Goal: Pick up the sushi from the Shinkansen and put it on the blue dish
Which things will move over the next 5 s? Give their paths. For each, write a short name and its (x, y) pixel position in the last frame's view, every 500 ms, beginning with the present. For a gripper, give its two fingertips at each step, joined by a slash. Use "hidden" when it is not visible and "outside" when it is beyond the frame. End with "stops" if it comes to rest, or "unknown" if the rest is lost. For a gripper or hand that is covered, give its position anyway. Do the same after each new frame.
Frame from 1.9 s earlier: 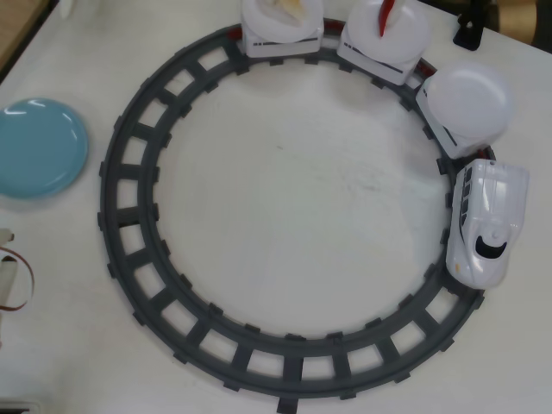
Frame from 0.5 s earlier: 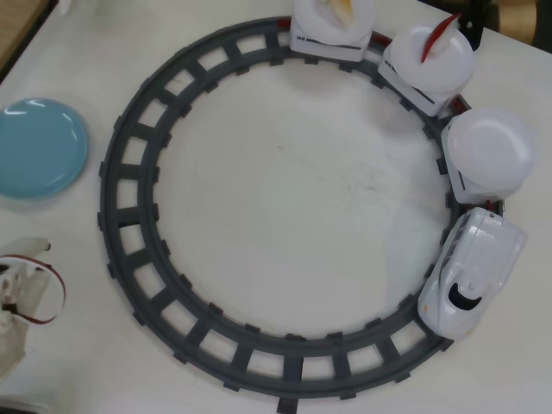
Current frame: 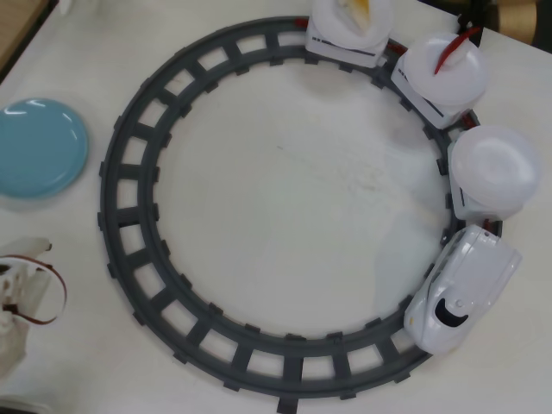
red tuna sushi: (456, 52) (471, 66) (483, 83) (494, 101) (504, 119) (511, 138) (516, 159) (519, 181) (519, 204) (517, 225) (512, 248)
yellow sushi: (357, 9) (374, 13) (391, 19) (408, 29) (424, 39) (440, 50) (454, 64) (467, 78) (479, 95) (488, 111) (496, 130)
white toy Shinkansen train: (461, 289) (448, 305) (435, 319) (417, 331) (400, 343) (381, 351) (360, 358) (337, 363) (314, 365) (291, 365) (268, 362)
white robot gripper: (51, 245)/(52, 267) (53, 246)/(53, 267) (53, 246)/(53, 267) (53, 246)/(53, 267) (53, 246)/(53, 267) (53, 246)/(53, 267) (53, 246)/(53, 267) (53, 246)/(53, 267) (53, 246)/(53, 267) (53, 246)/(53, 267) (69, 248)/(67, 270)

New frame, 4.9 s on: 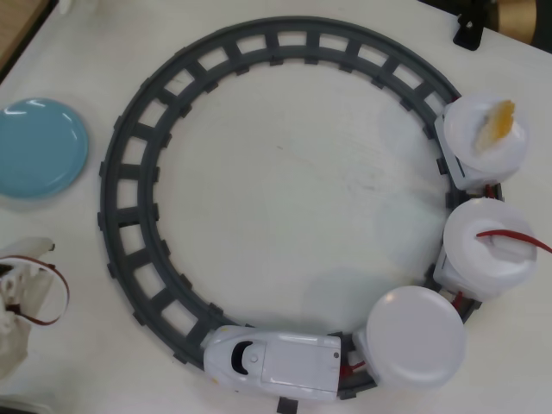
red tuna sushi: (513, 244) (505, 265) (496, 286) (484, 306) (468, 323) (451, 340) (431, 355) (410, 366) (388, 374) (365, 379) (339, 383)
yellow sushi: (495, 126) (502, 145) (506, 166) (508, 186) (507, 206) (504, 227) (500, 246) (492, 265) (482, 284) (470, 302) (455, 318)
white toy Shinkansen train: (273, 363) (252, 358) (232, 350) (214, 340) (195, 328) (178, 314) (161, 298) (148, 281) (139, 264) (133, 245) (129, 227)
white robot gripper: (53, 246)/(53, 267) (130, 257)/(122, 280) (163, 262)/(153, 287) (179, 283)/(165, 307) (211, 325)/(193, 349) (239, 326)/(221, 352) (258, 319)/(238, 350) (255, 322)/(235, 373) (268, 329)/(241, 398) (278, 344)/(245, 412) (313, 358)/(282, 412)

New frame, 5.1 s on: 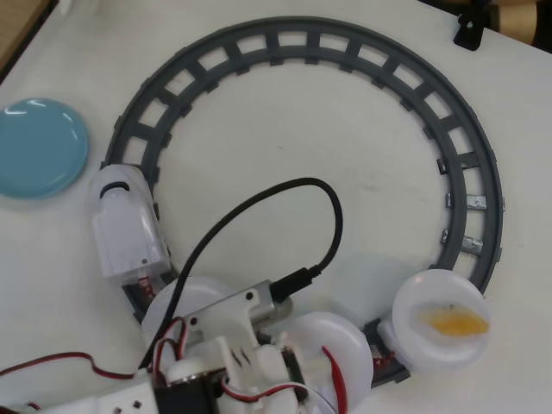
red tuna sushi: (334, 384) hidden hidden (257, 395) (224, 387) (197, 366) (189, 359) (189, 348) (173, 328) (154, 310) (139, 292)
yellow sushi: (452, 321) (433, 335) (414, 346) (394, 357) (373, 365) (355, 368) (333, 371) (312, 372) (288, 370) (263, 366) (239, 359)
white toy Shinkansen train: (128, 223) (125, 205) (123, 186) (122, 166) (125, 150) (129, 136) (134, 122) (142, 110) (151, 97) (162, 85) (175, 72)
white robot gripper: (322, 361)/(292, 412) (348, 357)/(318, 412) (327, 349)/(300, 412) (294, 340)/(272, 412) (281, 338)/(248, 407) (248, 314)/(218, 383) (229, 314)/(200, 381) (219, 313)/(191, 367) (135, 223)/(117, 279) (121, 211)/(103, 272) (145, 212)/(117, 277)

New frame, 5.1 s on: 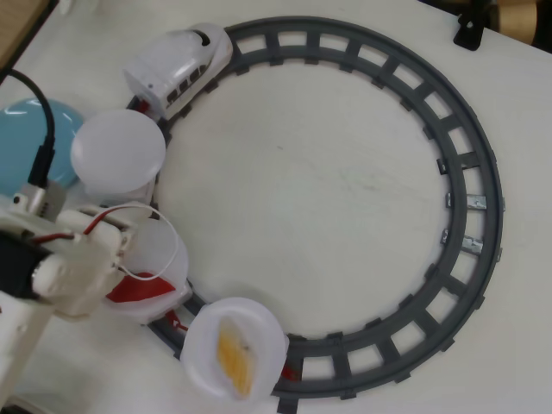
red tuna sushi: (136, 288) (123, 267) (112, 247) (101, 230) (95, 239) (59, 225) (9, 194) (3, 170) (5, 147) (15, 140) (27, 143)
yellow sushi: (235, 357) (213, 346) (193, 334) (176, 322) (165, 312) (151, 296) (137, 278) (127, 258) (119, 237) (113, 217) (110, 196)
white toy Shinkansen train: (178, 70) (192, 59) (207, 51) (222, 43) (233, 39) (249, 33) (267, 28) (286, 25) (304, 25) (321, 25) (338, 28)
white robot gripper: (150, 211)/(121, 277) (139, 216)/(108, 280) (123, 215)/(98, 277) (105, 213)/(91, 251) (97, 222)/(87, 255) (59, 208)/(54, 242) (7, 178)/(8, 213) (0, 155)/(2, 189) (0, 134)/(7, 167) (6, 127)/(15, 158) (13, 127)/(22, 161)

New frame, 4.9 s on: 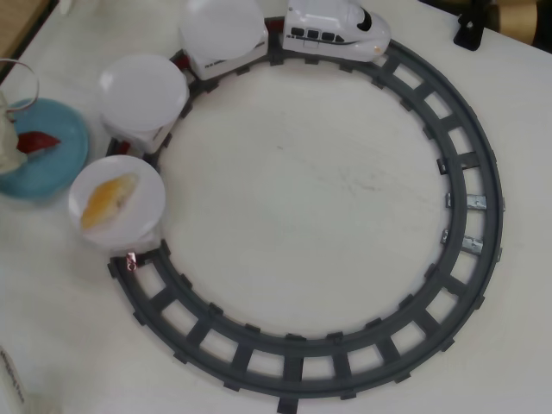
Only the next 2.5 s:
yellow sushi: (110, 200) (110, 179) (110, 158) (112, 137) (118, 117) (123, 105)
white toy Shinkansen train: (335, 27) (351, 32) (367, 37) (383, 44) (399, 52) (408, 57)
white robot gripper: (13, 128)/(22, 159) (13, 125)/(20, 171) (12, 123)/(17, 184) (24, 146)/(28, 208) (42, 186)/(48, 237) (41, 191)/(48, 241)

